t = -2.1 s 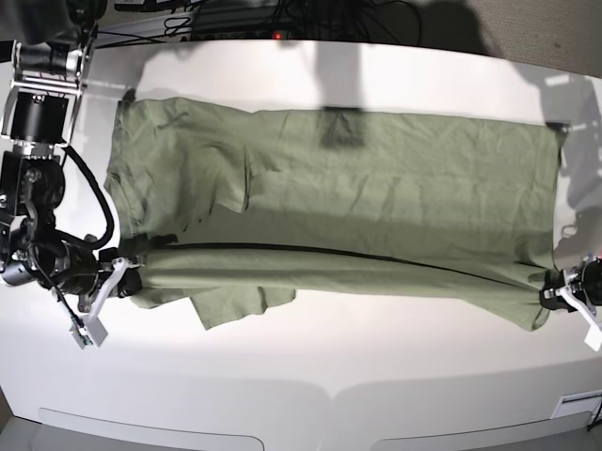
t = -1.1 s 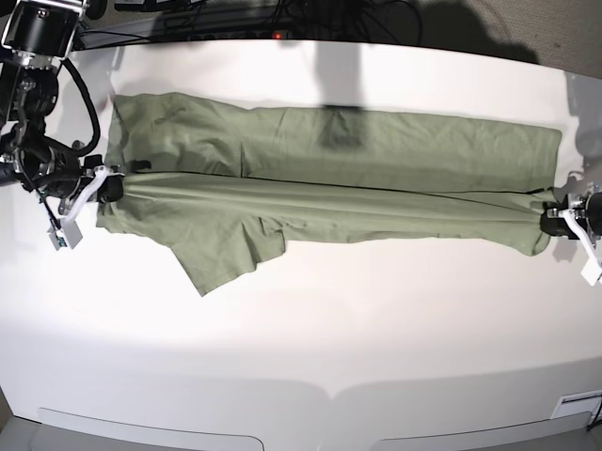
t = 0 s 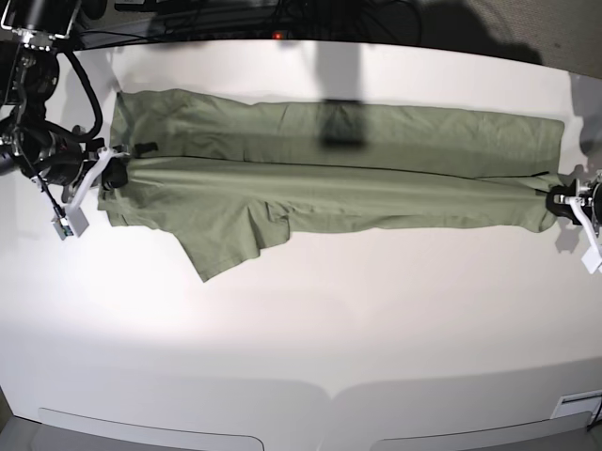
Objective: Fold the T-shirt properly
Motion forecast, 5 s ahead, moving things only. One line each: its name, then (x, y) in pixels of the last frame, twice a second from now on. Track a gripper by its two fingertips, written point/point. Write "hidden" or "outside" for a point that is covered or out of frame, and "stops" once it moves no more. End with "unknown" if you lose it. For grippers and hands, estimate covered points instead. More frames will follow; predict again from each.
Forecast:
olive green T-shirt: (322, 174) (324, 174) (325, 174) (323, 179) (320, 184) (320, 197) (320, 208) stops
robot's left gripper: (549, 207)/(548, 207) (556, 203)/(545, 201) (546, 228)/(530, 226) (470, 187)/(454, 183) (466, 194)/(449, 189) (481, 219)/(462, 213) (485, 226)/(466, 223) (490, 240)/(470, 236) (483, 261)/(464, 259) stops
robot's right gripper: (121, 188)/(120, 189) (125, 175)/(111, 181) (137, 215)/(124, 221) (189, 203)/(175, 208) (208, 198)/(194, 201) (206, 231)/(192, 233) (189, 270)/(171, 272) (189, 322)/(161, 323) (221, 298)/(194, 296) (234, 285)/(213, 285) (234, 274)/(233, 274)

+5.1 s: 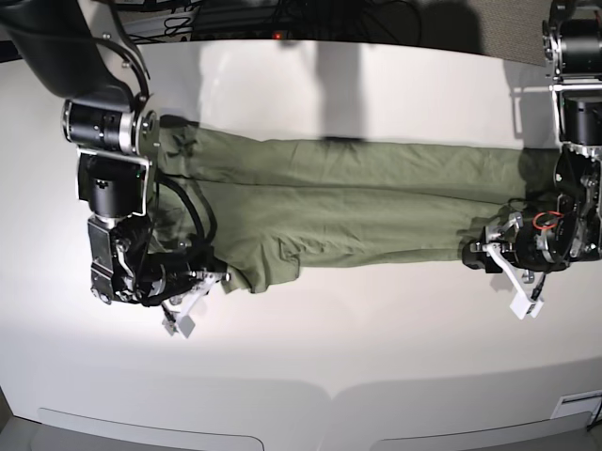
olive green T-shirt: (324, 206) (324, 207) (335, 201) (330, 197) (322, 191) (311, 183) (314, 184) (320, 188) stops
robot's left gripper: (483, 260)/(464, 258) (485, 260)/(465, 258) (534, 299)/(515, 297) (559, 308)/(540, 307) (559, 308)/(540, 308) (558, 297)/(539, 295) (538, 238)/(520, 236) (538, 234)/(519, 232) (538, 236)/(519, 234) (538, 236)/(519, 234) (543, 240)/(524, 237)
robot's right gripper: (239, 272)/(238, 272) (252, 298)/(251, 298) (298, 245)/(298, 245) (277, 168)/(276, 168) (186, 114)/(186, 115) (147, 124)/(146, 125) (227, 152)/(226, 153) (204, 240)/(204, 240) (160, 248)/(159, 248) (145, 250)/(144, 251) (158, 249)/(133, 253)

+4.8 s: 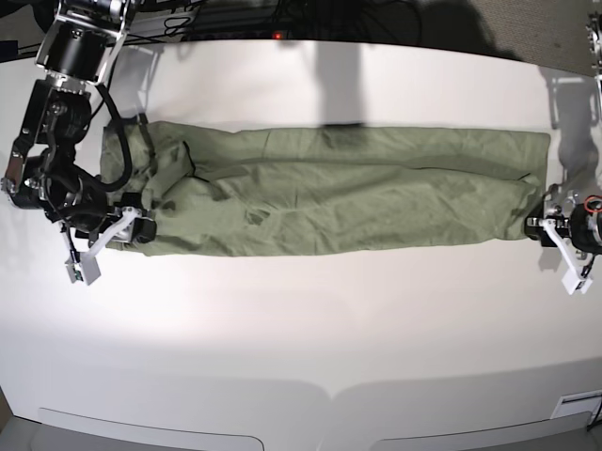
olive green T-shirt: (320, 189) (320, 189) (320, 189) (320, 189) (320, 189) (320, 190) (320, 193) (308, 200) (280, 200) (257, 198) (232, 195)
robot's left gripper: (544, 232)/(525, 229) (554, 233)/(535, 229) (563, 227)/(533, 219) (585, 211)/(557, 208) (540, 167)/(527, 177) (526, 170)/(513, 180) (519, 181)/(518, 182) (502, 238)/(502, 238) (423, 246)/(423, 246) (336, 219)/(336, 220) (332, 211)/(328, 219)
robot's right gripper: (156, 241)/(135, 245) (170, 291)/(146, 297) (168, 318)/(143, 328) (173, 313)/(148, 324) (180, 310)/(157, 322) (180, 310)/(156, 322) (180, 310)/(156, 322) (166, 331)/(140, 340) (158, 344)/(131, 353) stops

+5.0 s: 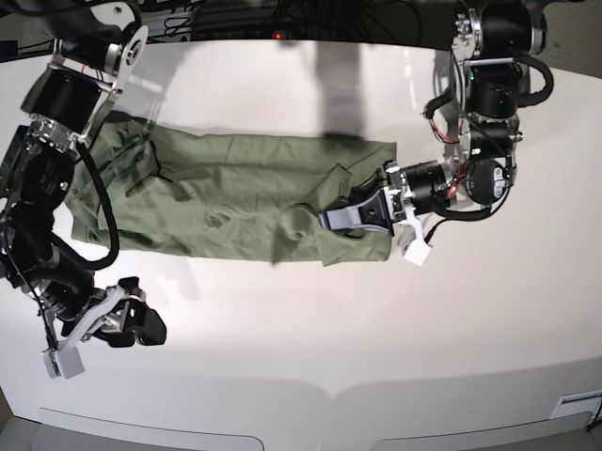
olive green T-shirt: (232, 195) (222, 196) (202, 200) (204, 202) (204, 202) (204, 202) (204, 202) (204, 202) (204, 202) (220, 204) (268, 209)
robot's left gripper: (332, 211)/(328, 219) (300, 215)/(296, 224) (277, 266)/(269, 271) (264, 232)/(256, 233) (261, 192)/(253, 190) (274, 256)/(274, 256) (298, 211)/(297, 211) (273, 217)/(273, 217) (283, 222)/(282, 222) (280, 194)/(279, 194) (391, 219)/(391, 219)
robot's right gripper: (157, 342)/(130, 350) (157, 345)/(130, 353) (157, 345)/(130, 353) (147, 345)/(119, 353) (147, 346)/(119, 353) (147, 346)/(119, 353) (147, 346)/(119, 354) (148, 346)/(119, 354) (130, 336)/(101, 344) (30, 307)/(5, 304) (30, 278)/(7, 273)

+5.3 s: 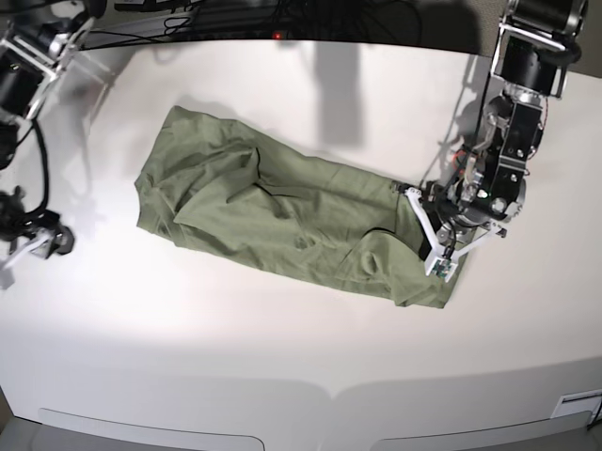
olive green T-shirt: (296, 212) (283, 209) (283, 214) (284, 221) (282, 227) (293, 228) (305, 229) (308, 229) (309, 229) (309, 229) (313, 233)
robot's left gripper: (420, 212)/(420, 212) (385, 191)/(384, 191) (396, 188)/(395, 188) (399, 183)/(399, 183) (405, 186)/(404, 185) (420, 198)/(400, 187) (433, 206)/(411, 195) (433, 205)/(411, 194) (433, 205)/(411, 194) (434, 208)/(412, 197) (435, 210)/(413, 199)
robot's right gripper: (74, 252)/(52, 249) (135, 239)/(115, 238) (189, 194)/(166, 200) (204, 246)/(178, 254) (200, 311)/(172, 318) (173, 307)/(135, 312) (147, 243)/(117, 238) (196, 229)/(168, 223) (225, 218)/(198, 213) (221, 219)/(200, 216) (209, 239)/(208, 239)

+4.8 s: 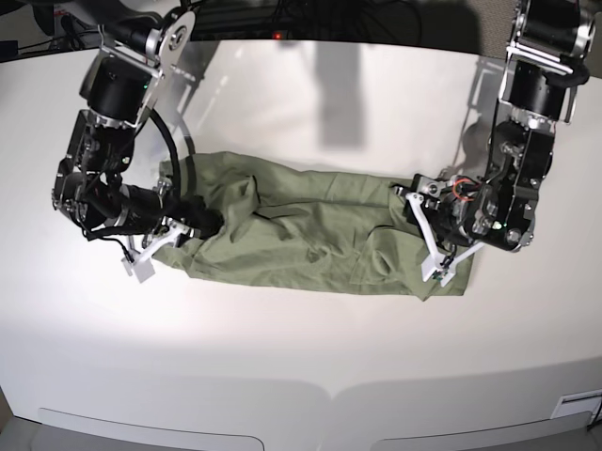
olive green T-shirt: (309, 230) (318, 237) (345, 246) (384, 251) (395, 251) (398, 253) (402, 254) (406, 256) (409, 257) (410, 258) (411, 252)
robot's left gripper: (435, 209)/(413, 198) (446, 242)/(423, 231) (477, 269)/(455, 257) (554, 271)/(532, 261) (552, 271)/(530, 261) (552, 271)/(530, 261) (552, 271)/(530, 261) (552, 271)/(530, 261) (549, 271)/(528, 261) (549, 271)/(528, 261) (576, 275)/(555, 263)
robot's right gripper: (213, 233)/(205, 232) (209, 243)/(208, 243) (242, 280)/(241, 280) (355, 305)/(353, 305) (385, 290)/(383, 291) (409, 301)/(407, 302) (410, 305)/(408, 306) (412, 318)/(411, 319) (417, 328)/(416, 329) (421, 329)/(420, 330) (464, 300)/(448, 313)

